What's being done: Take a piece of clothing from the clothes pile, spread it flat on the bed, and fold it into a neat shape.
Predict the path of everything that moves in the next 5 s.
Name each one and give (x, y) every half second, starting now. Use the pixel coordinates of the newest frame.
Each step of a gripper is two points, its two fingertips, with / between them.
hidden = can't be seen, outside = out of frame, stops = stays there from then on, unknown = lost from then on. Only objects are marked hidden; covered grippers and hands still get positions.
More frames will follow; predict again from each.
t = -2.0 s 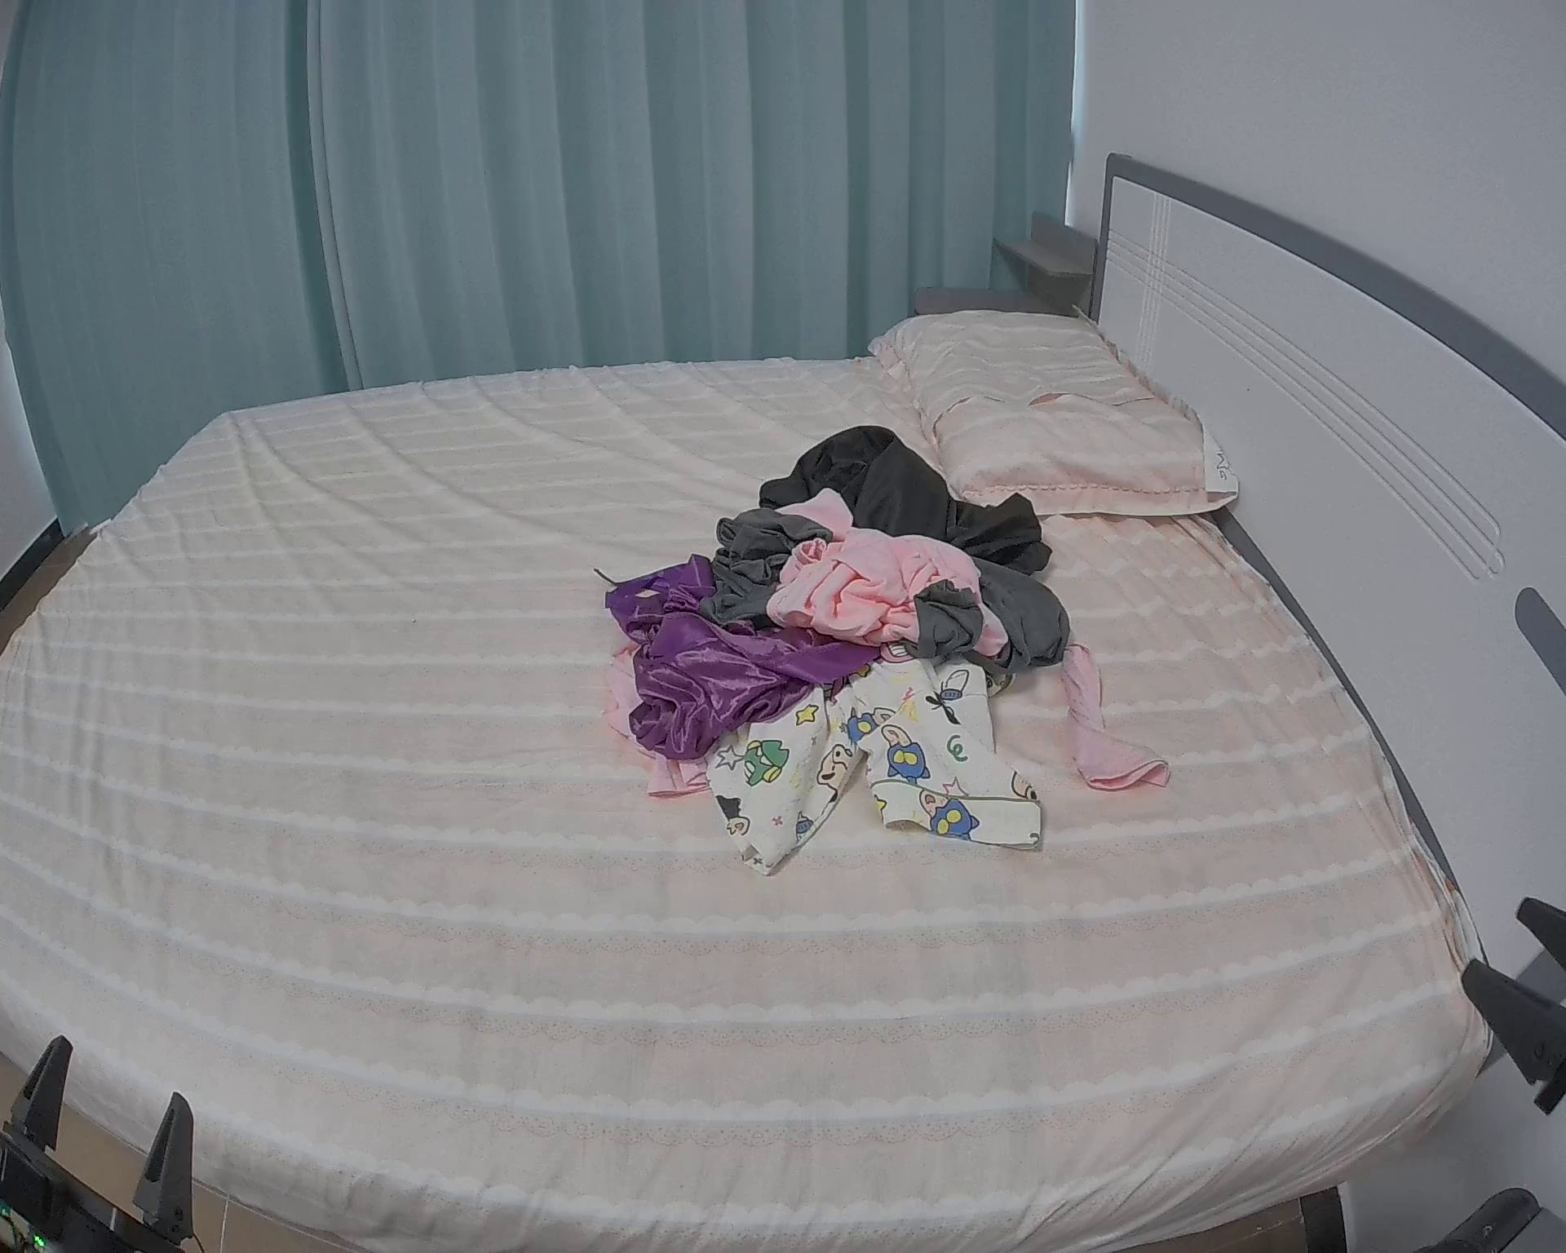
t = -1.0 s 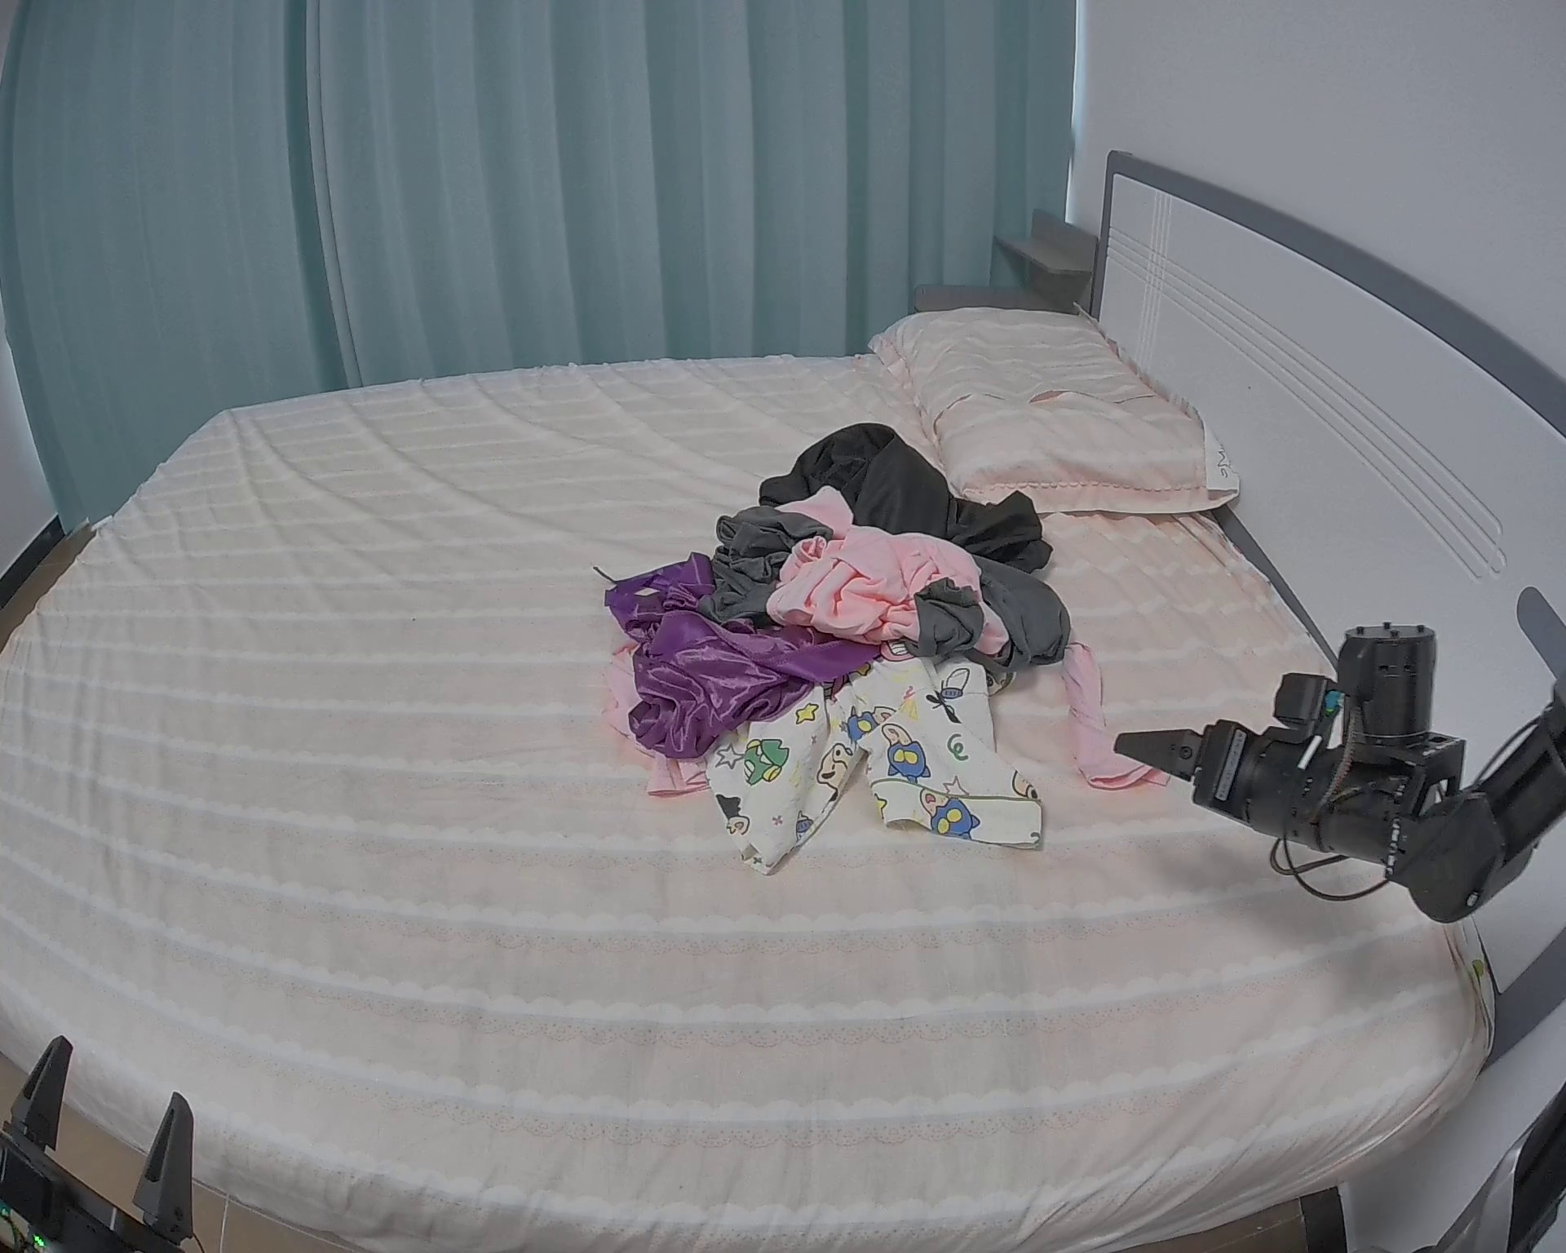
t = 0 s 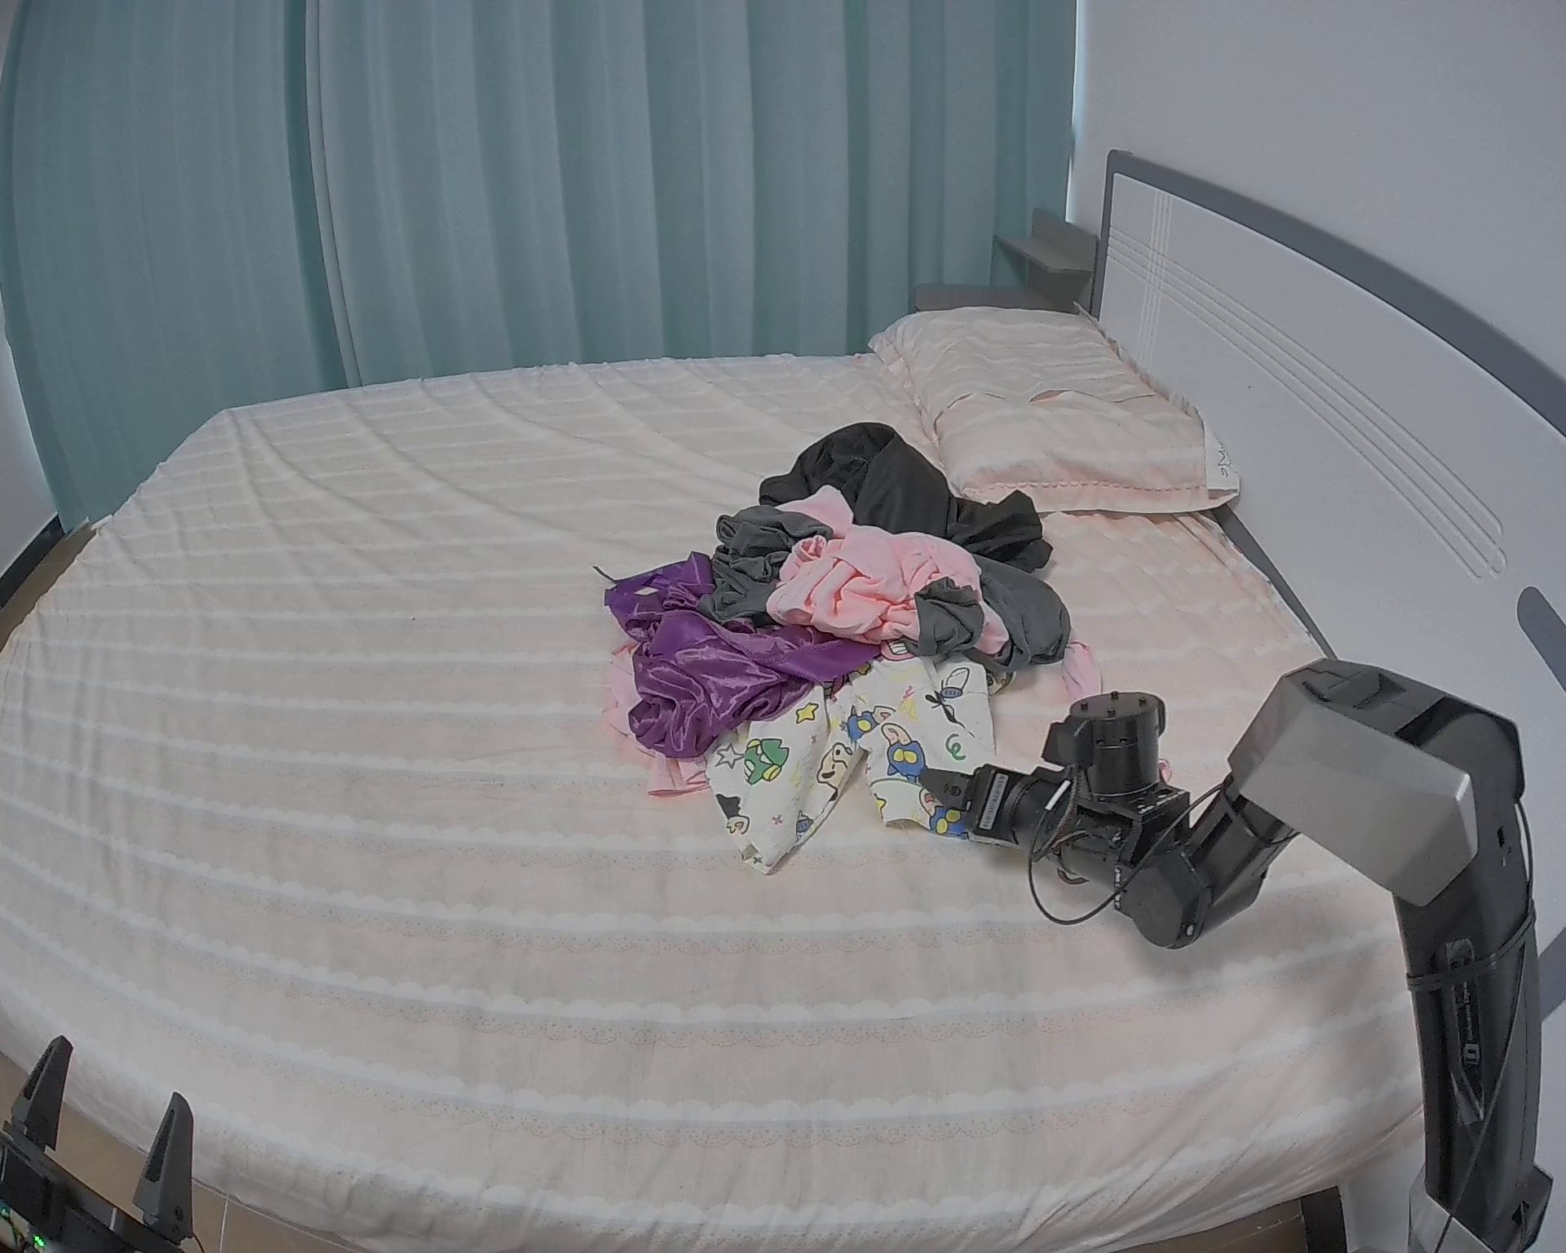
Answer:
cartoon print pajama shirt: (876, 742) (866, 742) (871, 745) (897, 771) (923, 801) (940, 822) stops
robot's left gripper: (68, 1042)/(177, 1096) (68, 1042)/(177, 1096) (68, 1042)/(177, 1096) (68, 1042)/(177, 1096) (64, 1035)/(175, 1094) (28, 851)/(131, 966) (342, 817)/(469, 914) (555, 859)/(689, 914) (637, 834)/(761, 861) (662, 817)/(775, 829) (706, 828)/(711, 828)
robot's right gripper: (930, 773)/(1016, 794) (884, 796)/(931, 804) (929, 786)/(934, 787) (980, 842)/(984, 844) (1034, 947)/(1038, 948) (1074, 945)/(1077, 947) (1103, 915)/(1105, 917) (1115, 905)/(1117, 907) (1121, 899)/(1122, 901) (1127, 889)/(1129, 891) (1139, 874)/(1141, 877)

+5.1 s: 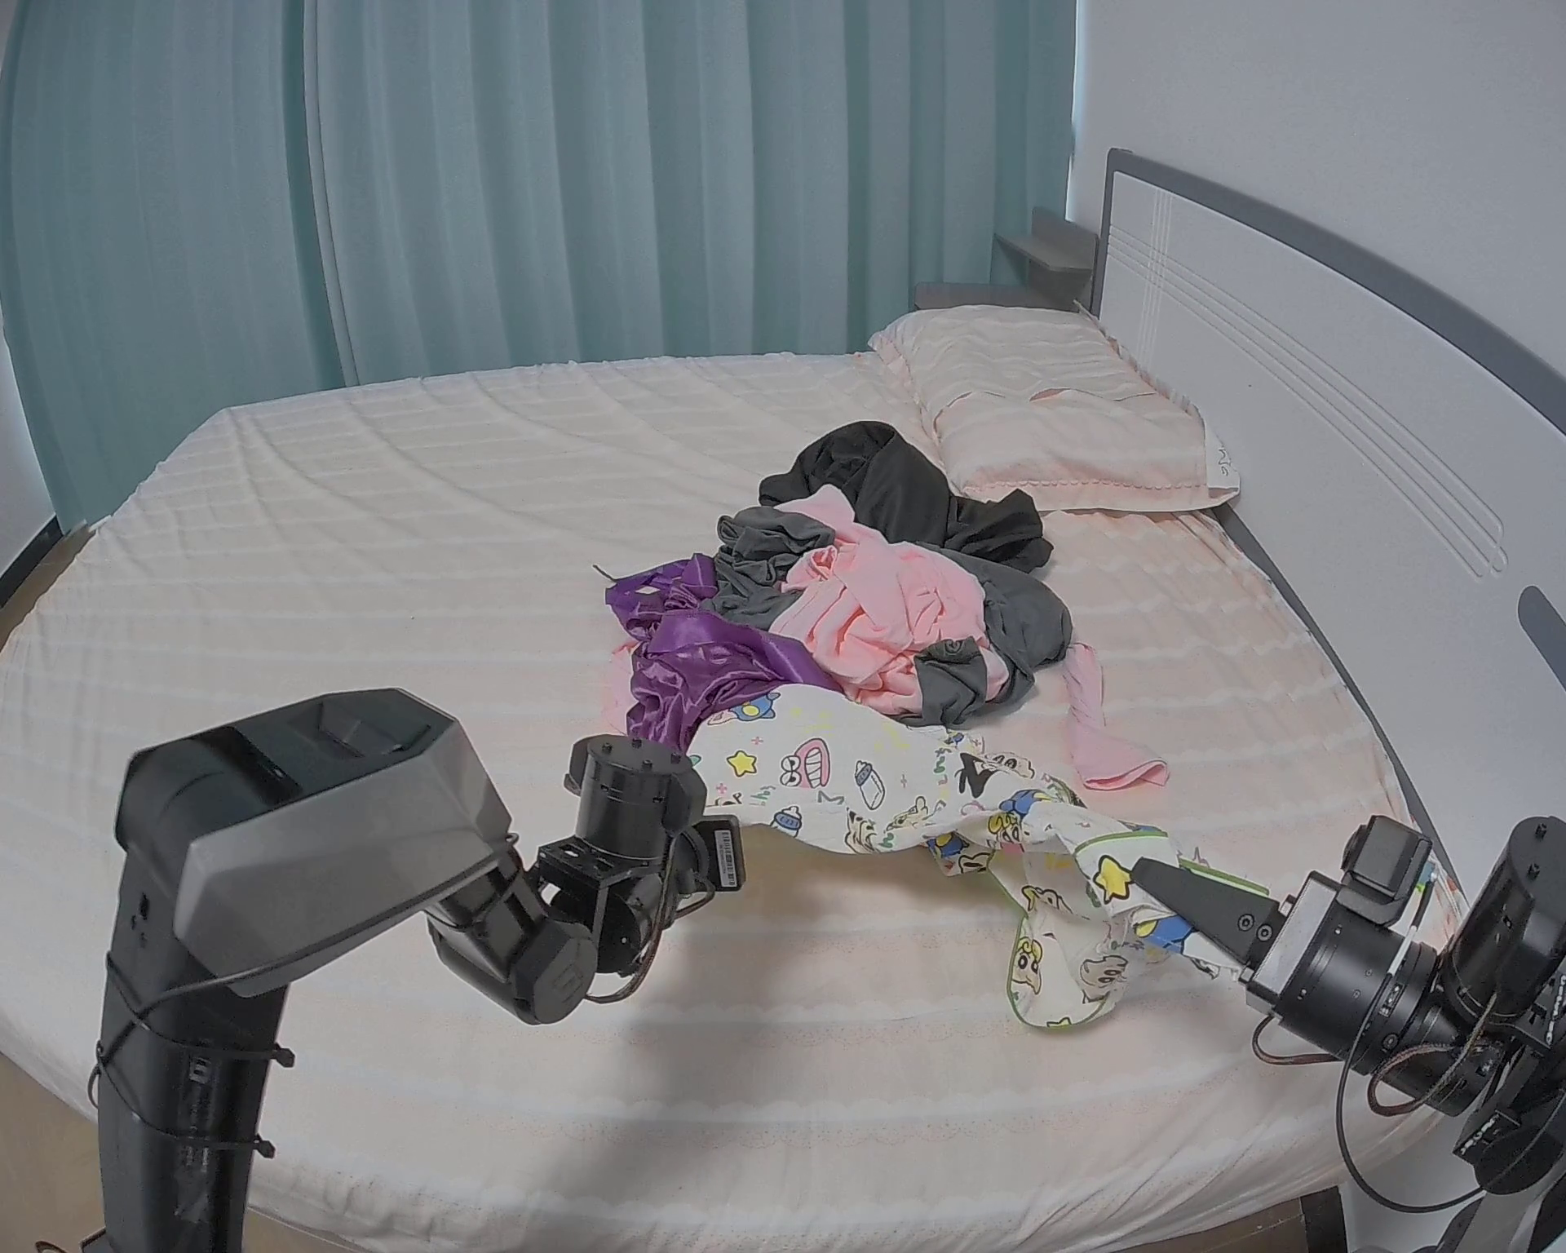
cartoon print pajama shirt: (942, 820) (925, 811) (900, 764) (877, 815) (860, 865) (848, 886) (847, 862) (853, 848) (871, 846) (886, 848) (900, 858)
robot's left gripper: (693, 819)/(698, 819) (589, 745)/(595, 743) (453, 583)/(459, 580) (481, 696)/(487, 693) (526, 804)/(532, 802) (534, 852)/(540, 850) (534, 851)/(540, 849) (537, 841)/(543, 839) (530, 837)/(536, 834) (526, 827)/(532, 825) (525, 824)/(530, 821)
robot's right gripper: (1143, 869)/(1144, 872) (1175, 805)/(1177, 807) (1181, 578)/(1185, 581) (1104, 699)/(1107, 703) (1070, 811)/(1073, 814) (1084, 828)/(1088, 830) (1087, 826)/(1090, 829) (1088, 826)/(1090, 829) (1094, 816)/(1097, 818) (1107, 799)/(1110, 802) (1110, 797)/(1112, 799)

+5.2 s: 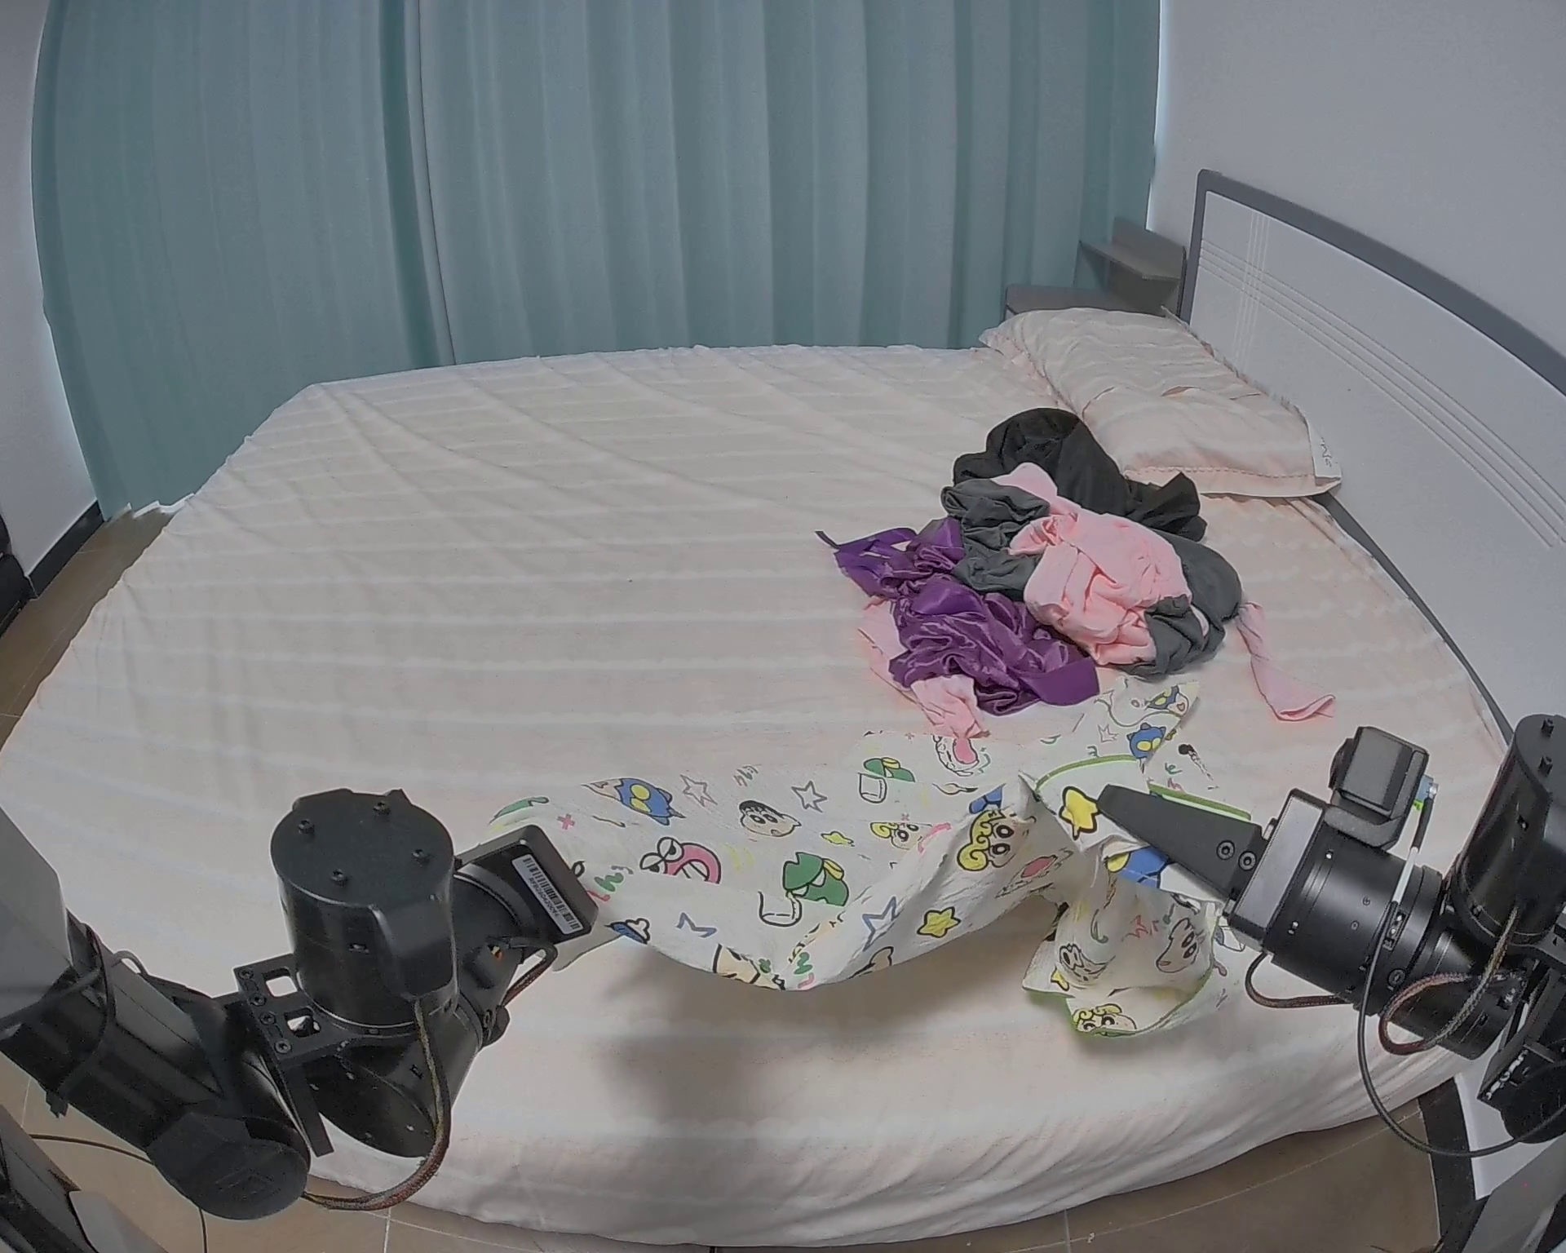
cartoon print pajama shirt: (905, 861) (918, 877) (930, 893) (935, 896) (949, 888) (952, 819) (954, 749) (961, 763) (942, 776) (915, 783) (907, 820)
robot's left gripper: (523, 823)/(529, 820) (514, 811)/(520, 808) (513, 810)/(519, 807) (513, 811)/(518, 808) (512, 798)/(518, 795) (472, 748)/(478, 745) (382, 618)/(389, 614) (317, 474)/(323, 469) (400, 560)/(406, 557) (452, 565)/(458, 562) (492, 556)/(498, 553)
robot's right gripper: (1110, 796)/(1112, 799) (1117, 786)/(1120, 789) (1128, 772)/(1131, 775) (1147, 754)/(1149, 758) (1177, 739)/(1179, 742) (1274, 686)/(1275, 690) (1511, 535)/(1508, 540) outside (1390, 404)/(1391, 410) (1297, 428)/(1301, 433) (1240, 414)/(1244, 419)

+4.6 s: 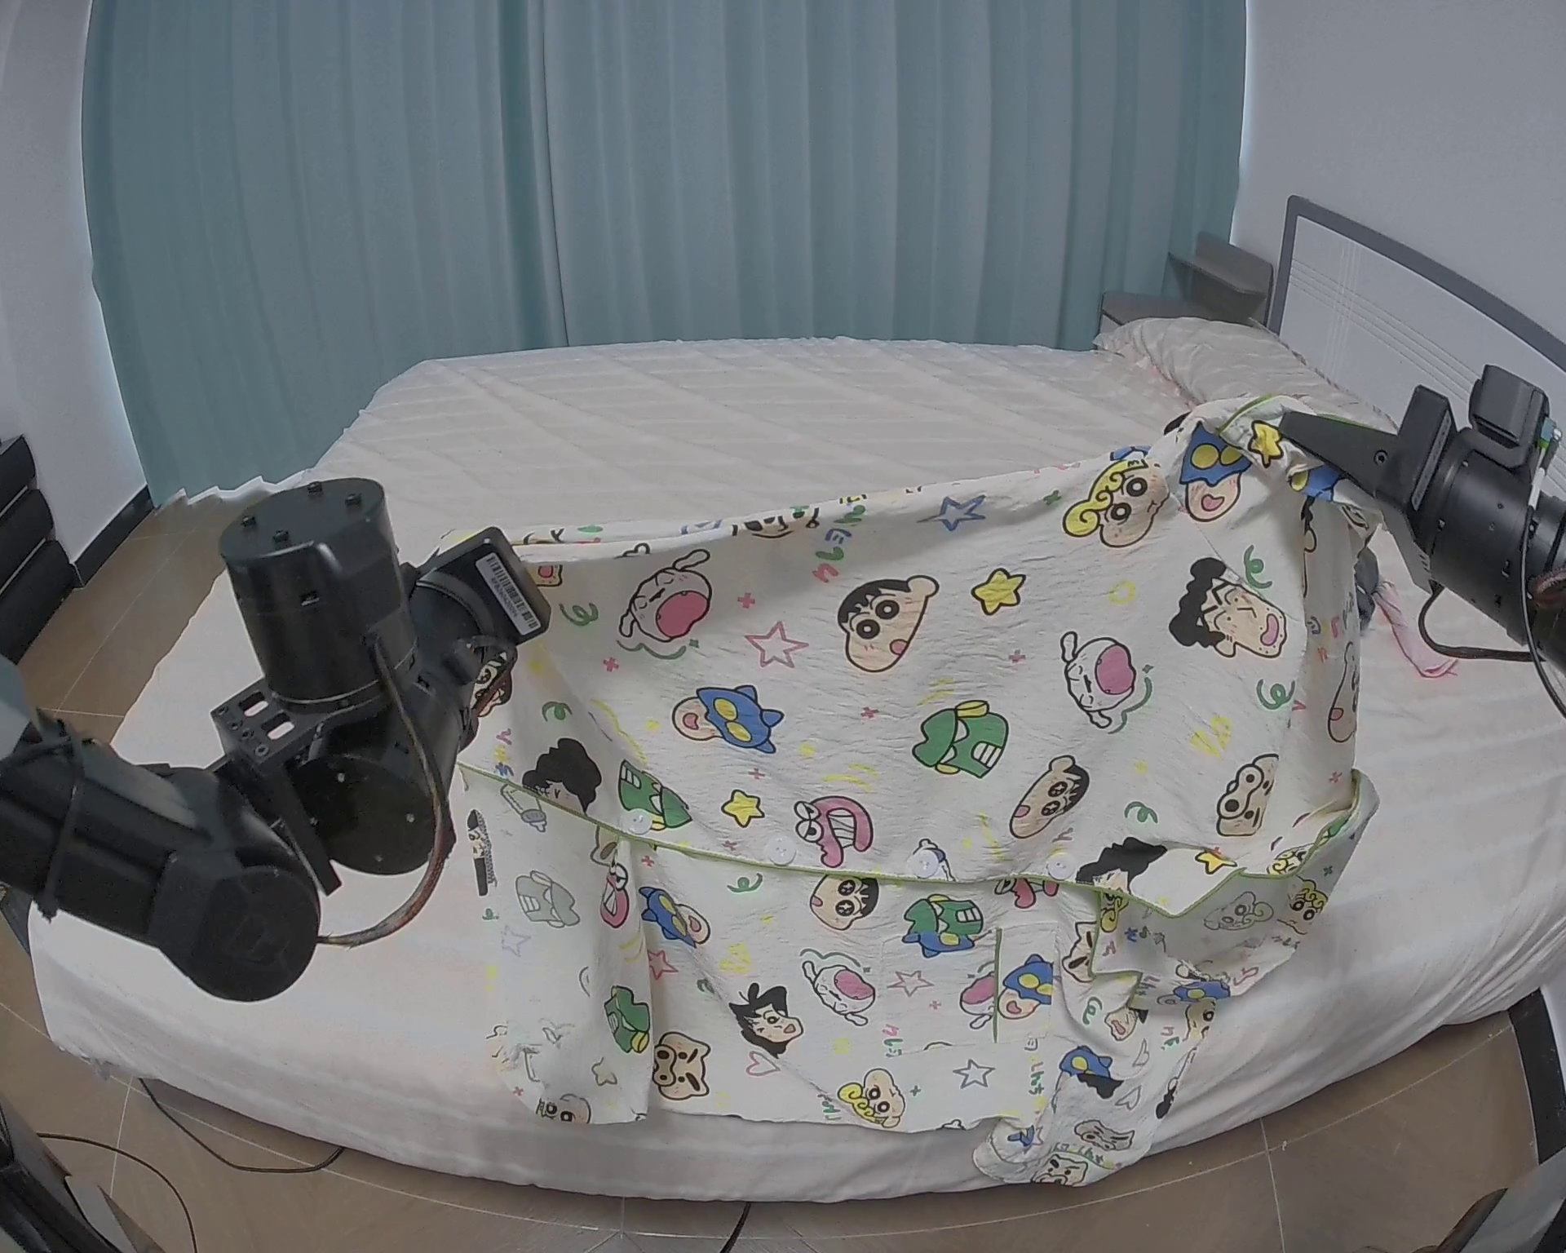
cartoon print pajama shirt: (913, 791) (905, 827) (894, 871) (883, 915) (878, 932) (878, 932) (878, 932) (878, 932) (878, 932) (891, 930) (903, 928)
robot's left gripper: (455, 554)/(461, 551) (504, 570)/(510, 567) (535, 643)/(543, 640) (483, 698)/(587, 654) (424, 698)/(522, 651) (418, 765)/(521, 712) (455, 911)/(558, 850) (474, 934)/(579, 872) (476, 936)/(579, 873) (479, 943)/(583, 881) (478, 950)/(582, 890)
robot's right gripper: (1289, 423)/(1292, 428) (1224, 425)/(1228, 430) (1134, 519)/(1138, 523) (1061, 495)/(1132, 568) (1073, 599)/(1144, 666) (1153, 729)/(1221, 788) (1206, 861)/(1263, 896) (1208, 870)/(1258, 904) (1178, 874)/(1223, 906) (1209, 884)/(1210, 885) (1261, 859)/(1262, 861)

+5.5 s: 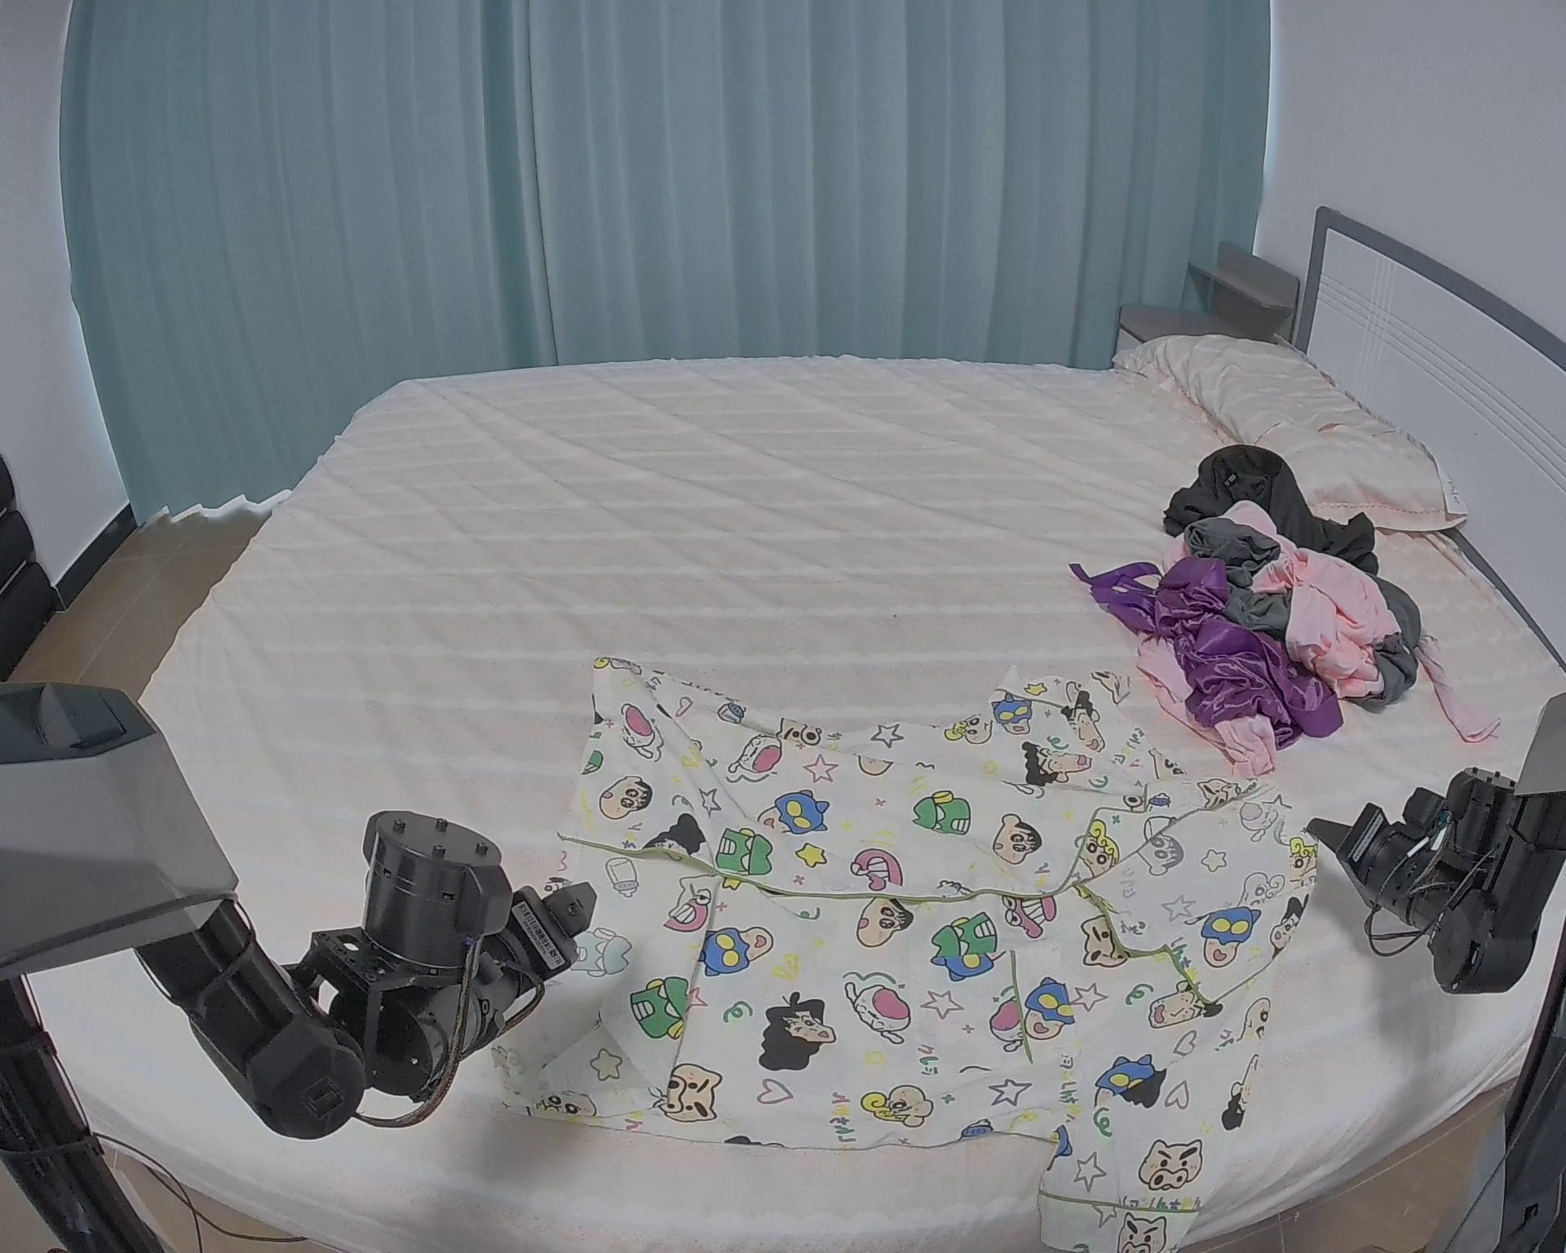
robot's left gripper: (479, 953)/(583, 893) (529, 975)/(630, 907) (573, 1025)/(669, 954) (615, 1009)/(647, 984) (609, 987)/(613, 984) (566, 1026)/(660, 966) (592, 1005)/(661, 952) (605, 965)/(610, 962) (560, 891)/(564, 888) (529, 890)/(533, 887) (496, 899)/(549, 860)
robot's right gripper: (1315, 824)/(1317, 826) (1299, 801)/(1332, 851) (1295, 805)/(1329, 855) (1291, 807)/(1326, 857) stops

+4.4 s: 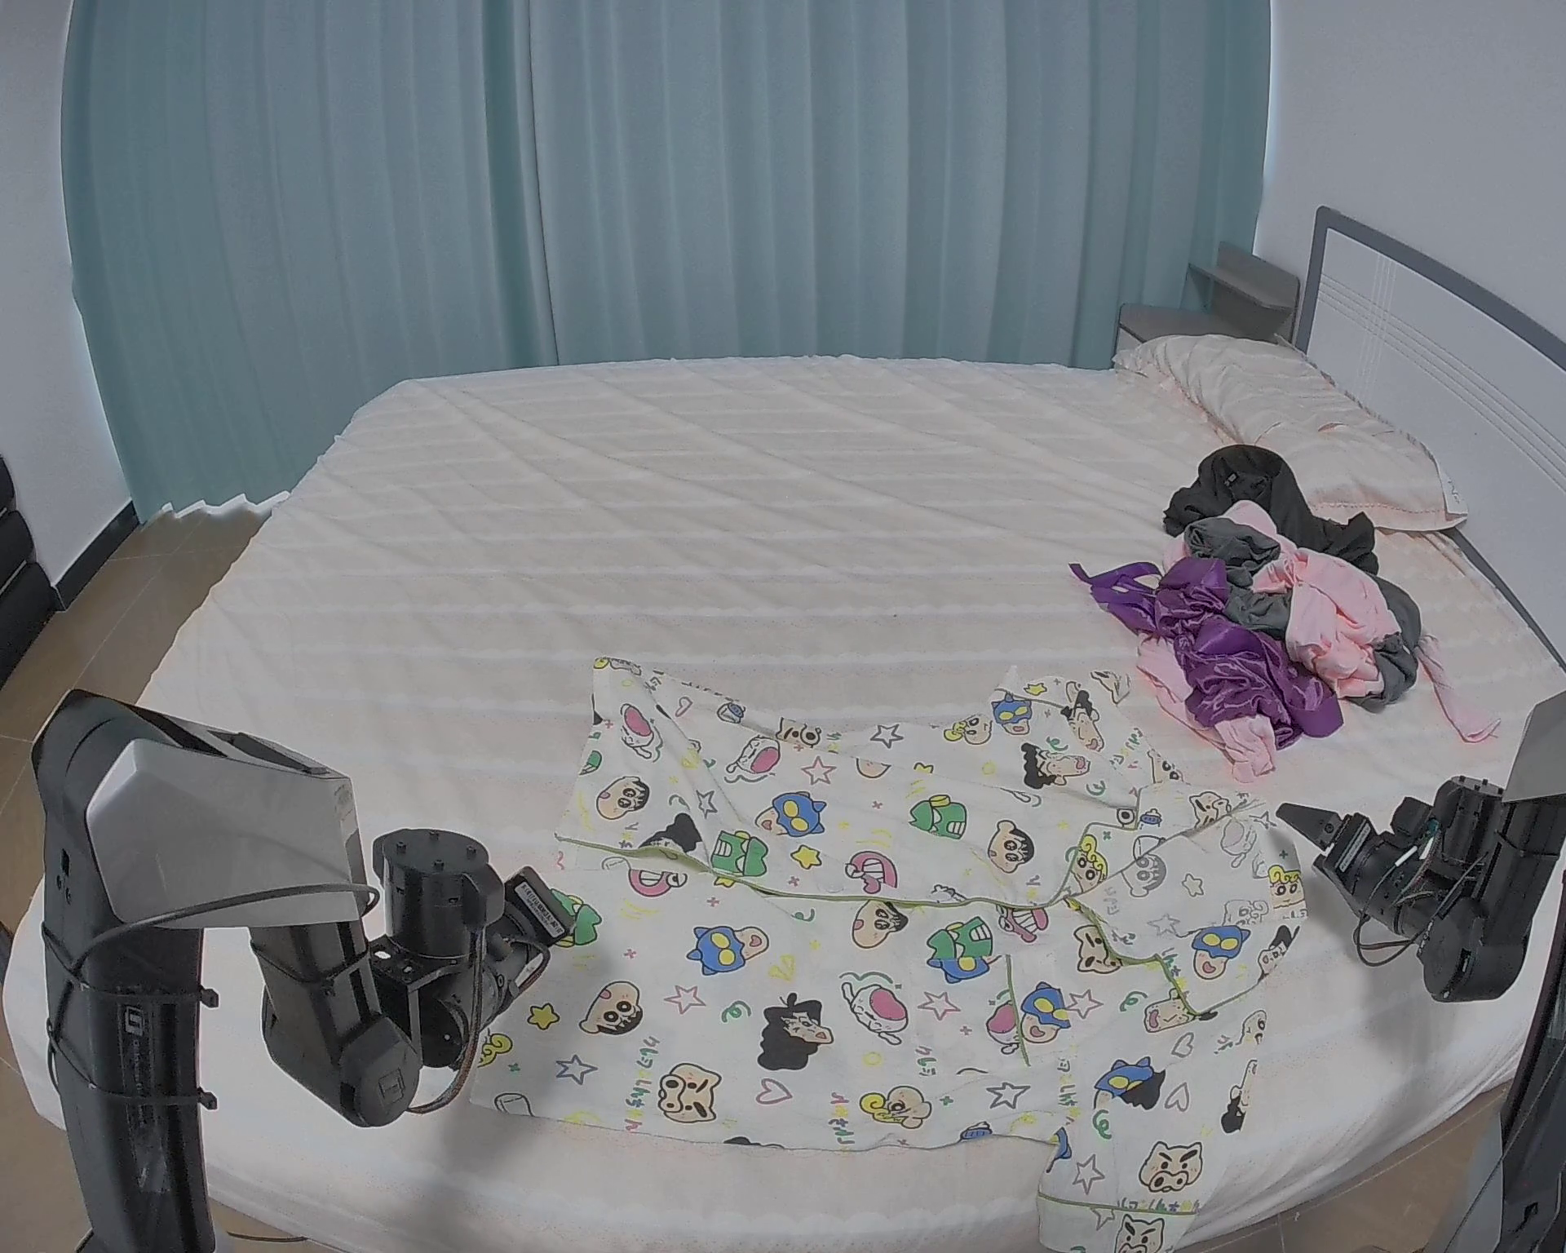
robot's left gripper: (531, 890)/(535, 887) (512, 888)/(534, 873) (464, 864)/(540, 795) (501, 814)/(590, 754) (542, 805)/(635, 759) (545, 815)/(617, 779) (553, 812)/(557, 810) (528, 835)/(614, 794) (561, 835)/(597, 819) (544, 850)/(549, 847) (514, 869)/(519, 867)

